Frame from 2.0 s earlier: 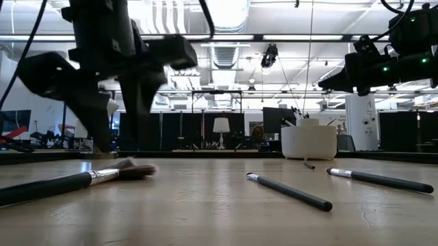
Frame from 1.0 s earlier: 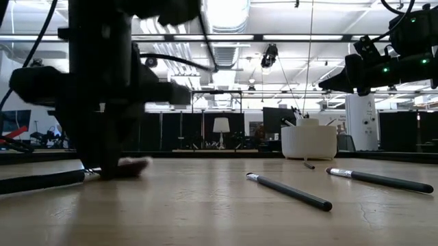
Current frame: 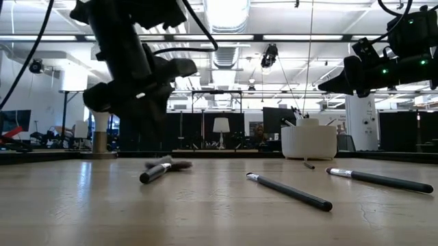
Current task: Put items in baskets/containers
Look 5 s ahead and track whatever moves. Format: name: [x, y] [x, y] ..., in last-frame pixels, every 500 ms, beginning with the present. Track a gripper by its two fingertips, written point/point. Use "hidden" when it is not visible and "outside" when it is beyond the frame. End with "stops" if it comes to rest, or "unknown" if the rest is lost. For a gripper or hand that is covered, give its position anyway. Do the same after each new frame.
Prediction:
large fan makeup brush: [161, 169] [162, 170] [165, 169] [169, 168] [176, 163] [200, 143] [225, 123] [237, 107] [234, 111] stops
robot's left gripper: [153, 138]/[163, 135] [168, 158]/[181, 153] [166, 141]/[177, 137] [146, 154]/[157, 151] [143, 166]/[144, 165] [193, 130]/[193, 130] [222, 95]/[222, 95] [220, 86]/[220, 86] stops
robot's right gripper: [318, 88]/[318, 88] [318, 87]/[318, 87] [318, 87]/[318, 87] [318, 87]/[318, 87] [318, 87]/[318, 87] [318, 86]/[318, 86] [313, 88]/[313, 88] [292, 90]/[292, 91] [258, 87]/[259, 93] [249, 97]/[251, 103] [234, 99]/[236, 106]

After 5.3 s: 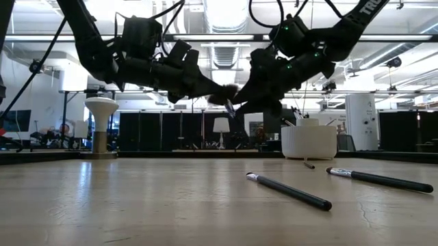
large fan makeup brush: [231, 111] [233, 112] [241, 109] [273, 92] [294, 97] [302, 114] [304, 123] [304, 124] [304, 124] [304, 124] [308, 128]
robot's left gripper: [221, 89]/[221, 89] [221, 89]/[221, 89] [221, 89]/[221, 89] [214, 80]/[215, 78] [213, 81]/[215, 79] [213, 83]/[214, 80] [210, 84]/[211, 81] [210, 85]/[212, 83] stops
robot's right gripper: [233, 103]/[237, 112] [224, 104]/[230, 113] [223, 109]/[224, 110] [252, 89]/[253, 89] [290, 85]/[291, 86] [291, 106]/[293, 107] [298, 105]/[302, 106] [300, 104]/[307, 105] [301, 89]/[302, 90] [294, 100]/[296, 100] [303, 94]/[303, 94]

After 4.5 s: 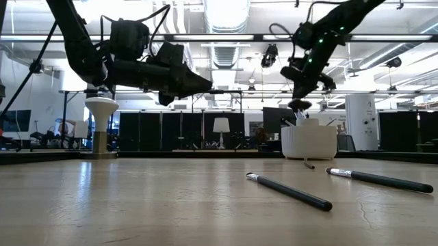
black eyeshadow brush: [379, 180] [379, 180] [379, 180] [379, 180] [379, 180] [379, 180] [379, 180] [372, 168] [354, 139] [304, 105] [303, 87]
robot's left gripper: [209, 87]/[211, 85] [209, 88]/[210, 85] [209, 88]/[210, 85] [211, 86]/[211, 86] [211, 90]/[211, 90] [210, 92]/[210, 92] [202, 96]/[202, 96] stops
robot's right gripper: [294, 100]/[296, 100] [303, 94]/[303, 94] [300, 80]/[300, 80] [332, 94]/[332, 95] [351, 120]/[351, 120] [331, 142]/[342, 144] [335, 164]/[348, 165] [336, 175]/[343, 175] [312, 143]/[312, 144] [277, 84]/[277, 84] [296, 69]/[296, 69]

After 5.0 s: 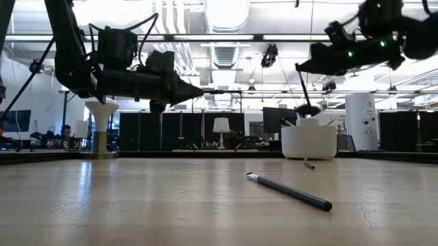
black eyeshadow brush: [303, 87] [305, 103] [300, 119] [300, 126] [300, 132] [300, 134] [300, 134] hidden hidden hidden [300, 134]
thin black liner brush: [309, 165] [309, 165] [309, 165] [309, 165] [309, 165] [309, 165] [309, 165] [305, 163] [299, 159] [284, 145] [243, 100]
robot's left gripper: [202, 93]/[202, 93] [202, 91]/[202, 91] [202, 92]/[202, 92] [202, 92]/[202, 92] [203, 90]/[203, 90] [203, 94]/[203, 94] [203, 94]/[203, 94] [203, 97]/[203, 97] [203, 97]/[203, 97] [205, 103]/[207, 100] [219, 80]/[220, 74]
robot's right gripper: [296, 69]/[296, 69] [298, 85]/[299, 85] [292, 102]/[292, 102] [288, 107]/[291, 107] [295, 102]/[297, 102] [302, 98]/[302, 98] [309, 126]/[309, 126] [299, 153]/[306, 156] [296, 166]/[300, 166] [261, 140]/[261, 140] [233, 72]/[233, 72]

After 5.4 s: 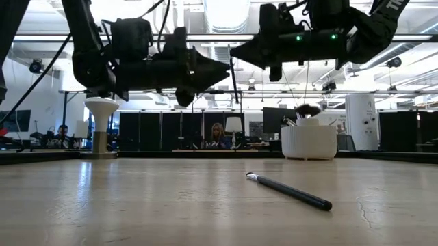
thin black liner brush: [233, 74] [228, 74] [247, 106] [267, 139] [278, 164] [257, 163] [246, 163] [235, 162] [225, 162] [217, 163] [215, 163]
robot's left gripper: [228, 75]/[229, 69] [231, 71]/[232, 65] [234, 83]/[235, 81] [218, 131]/[220, 128] [208, 140]/[213, 136] [201, 147]/[205, 143] [223, 147]/[228, 145] [210, 166]/[215, 165] [197, 185]/[197, 185] [193, 168]/[193, 168] [192, 160]/[193, 160]
robot's right gripper: [231, 54]/[231, 54] [231, 45]/[231, 45] [231, 46]/[231, 46] [272, 119]/[272, 119] [289, 158]/[291, 159] [261, 152]/[261, 152] [272, 141]/[272, 141] [274, 136]/[274, 136] [274, 136]/[274, 136] [260, 135]/[262, 136] [244, 147]/[250, 152]

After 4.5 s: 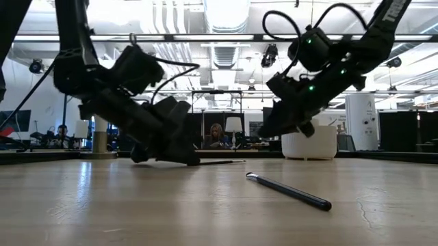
thin black liner brush: [217, 163] [215, 163] [213, 163] [212, 163] [209, 153] [206, 136] [207, 133] [213, 129] [222, 109] [231, 85] [240, 60]
robot's left gripper: [193, 168]/[193, 168] [192, 160]/[193, 160] [193, 158]/[193, 158] [194, 147]/[195, 146] [198, 130]/[201, 128] [192, 136]/[195, 136] [185, 142]/[186, 142] [192, 142]/[192, 142] [215, 105]/[215, 105] [241, 77]/[241, 77] [243, 73]/[243, 73]
robot's right gripper: [260, 135]/[262, 136] [244, 147]/[250, 152] [245, 162]/[246, 162] [245, 165]/[245, 165] [237, 153]/[237, 153] [235, 137]/[235, 137] [236, 134]/[236, 134] [243, 124]/[242, 124] [261, 92]/[262, 95] [249, 51]/[250, 64] [245, 39]/[246, 47]

